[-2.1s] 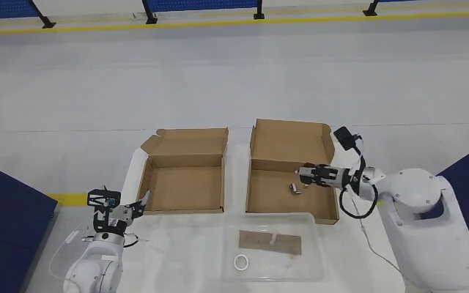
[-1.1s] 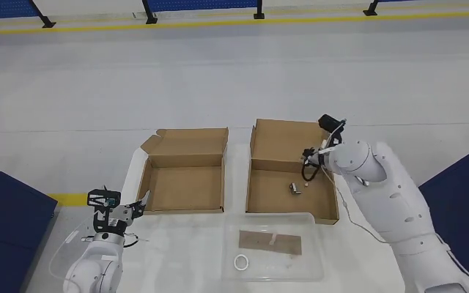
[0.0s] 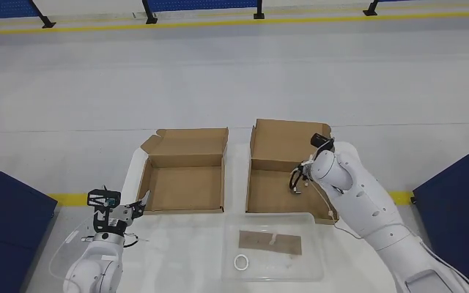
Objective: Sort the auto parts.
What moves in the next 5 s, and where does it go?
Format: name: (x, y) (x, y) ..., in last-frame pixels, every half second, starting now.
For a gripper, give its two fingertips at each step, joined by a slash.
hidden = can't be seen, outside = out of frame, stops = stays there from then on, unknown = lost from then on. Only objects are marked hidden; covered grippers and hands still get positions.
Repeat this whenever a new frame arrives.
small white plastic part: (299, 169) (297, 175) (296, 179) stops
robot's right gripper: (302, 172)/(303, 172) (297, 176)/(298, 176) (296, 178)/(296, 179) (296, 180)/(297, 181) (297, 180)/(298, 181) (298, 180)/(298, 181) (293, 177)/(300, 182) (290, 175)/(303, 182) (289, 173)/(304, 182) (286, 176)/(309, 189) (298, 196)/(318, 204)

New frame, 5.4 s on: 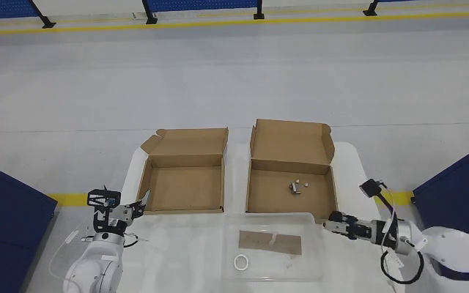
robot's left gripper: (106, 186)/(153, 191) (106, 186)/(153, 191) (106, 186)/(153, 191) (122, 183)/(166, 200) (133, 178)/(175, 203) (156, 186)/(186, 224) (195, 195)/(199, 244) (213, 203)/(208, 252) (225, 215)/(213, 263) (232, 212)/(220, 261) (232, 212)/(220, 261)
robot's right gripper: (325, 225)/(329, 221) (344, 247)/(337, 237) stops

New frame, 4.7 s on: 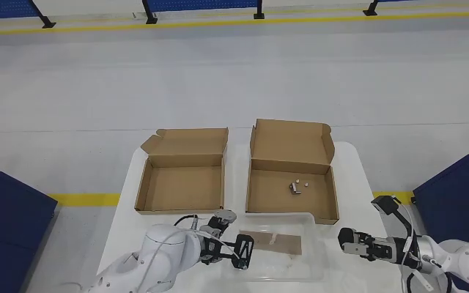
robot's left gripper: (232, 212)/(220, 261) (237, 216)/(224, 265) (247, 220)/(236, 271) (246, 225)/(238, 277) (251, 224)/(242, 275) (257, 222)/(250, 270) (255, 222)/(249, 270) (252, 228)/(246, 274) (249, 226)/(244, 272) (247, 226)/(244, 272) (246, 232)/(244, 260)

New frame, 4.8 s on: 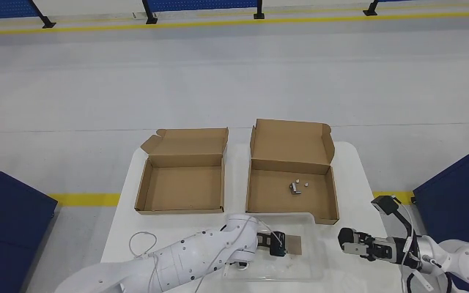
white ring: (241, 262) (241, 262) (244, 261) (248, 260) (250, 259) (249, 259) (248, 259) (248, 257) hidden (261, 248) (256, 245)
robot's left gripper: (248, 228)/(244, 269) (244, 233)/(242, 259) (246, 240)/(244, 261) (252, 240)/(250, 257) (251, 245)/(250, 257) (251, 246)/(249, 259) (250, 250)/(249, 255) (251, 249)/(250, 251) (254, 248)/(254, 251) (259, 243)/(258, 245) (258, 237)/(258, 239)

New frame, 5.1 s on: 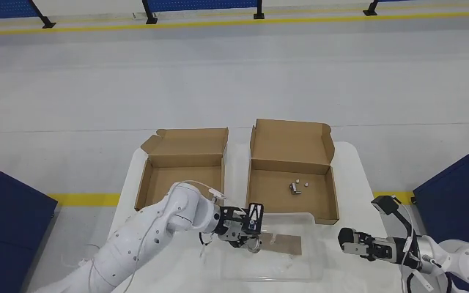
white ring: (254, 245) (257, 245) (259, 246) (253, 235) (244, 220) (236, 206) (220, 190) (202, 173) (175, 164) (193, 182) (181, 182)
robot's left gripper: (259, 237)/(258, 239) (272, 233)/(271, 235) (266, 238)/(265, 241) (271, 228)/(271, 232) (267, 225)/(266, 229) (239, 191)/(240, 195) (236, 188)/(237, 192) (203, 158)/(204, 161) (177, 148)/(178, 152) (189, 162)/(190, 166) (184, 172)/(184, 177)

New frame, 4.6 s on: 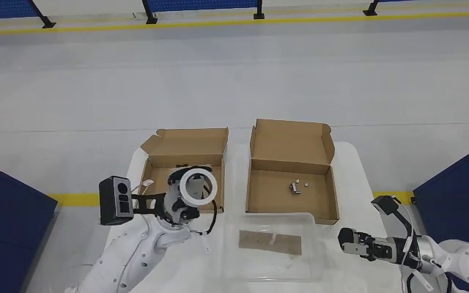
white ring: (199, 187) (177, 181) (177, 181) (192, 184) (198, 184) (216, 182) (229, 174) (233, 166) (229, 164) (215, 160) (213, 161)
robot's left gripper: (198, 170)/(199, 174) (176, 167)/(176, 172) (196, 169)/(197, 174) (197, 169)/(198, 174) (192, 166)/(193, 171) (219, 168)/(220, 172) (224, 163)/(225, 167) (231, 155)/(233, 158) (227, 153)/(229, 156) (214, 152)/(215, 154) (209, 150)/(210, 151)

